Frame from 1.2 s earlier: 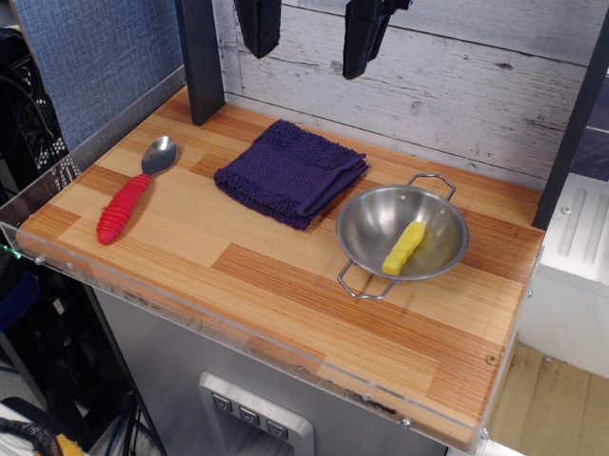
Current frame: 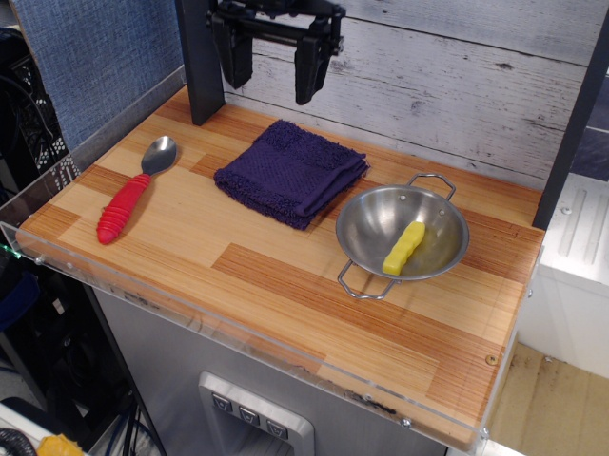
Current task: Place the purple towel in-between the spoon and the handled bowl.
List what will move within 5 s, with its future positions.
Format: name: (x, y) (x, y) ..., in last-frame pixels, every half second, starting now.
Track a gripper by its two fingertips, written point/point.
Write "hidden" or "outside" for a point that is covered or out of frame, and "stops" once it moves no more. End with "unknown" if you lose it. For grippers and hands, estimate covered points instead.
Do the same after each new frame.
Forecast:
purple towel: (290, 174) (290, 174) (290, 174) (290, 174) (291, 174) (292, 175) (292, 175) (285, 191) (267, 223) (244, 251) (229, 264)
black gripper: (237, 87)/(303, 104) (245, 121)/(307, 137) (248, 145)/(307, 162) (247, 156)/(303, 172) (251, 162)/(305, 178) (253, 166)/(305, 183) (254, 168)/(305, 185) (247, 181)/(299, 201) (228, 210)/(283, 234) (202, 241)/(258, 267) (186, 258)/(243, 286)

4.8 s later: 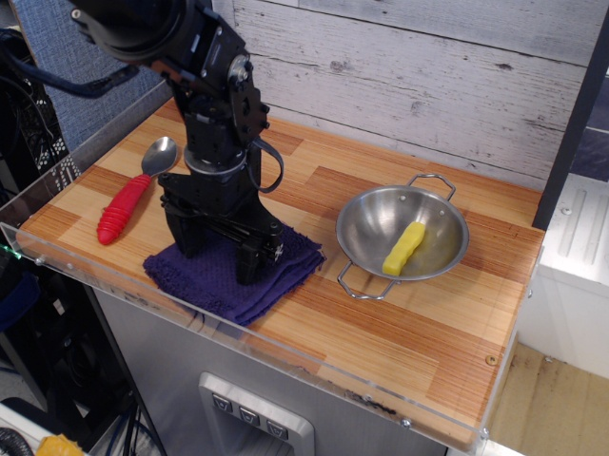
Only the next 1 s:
black gripper: (187, 256)/(245, 284) (175, 238)/(238, 261) (158, 203)/(229, 220)

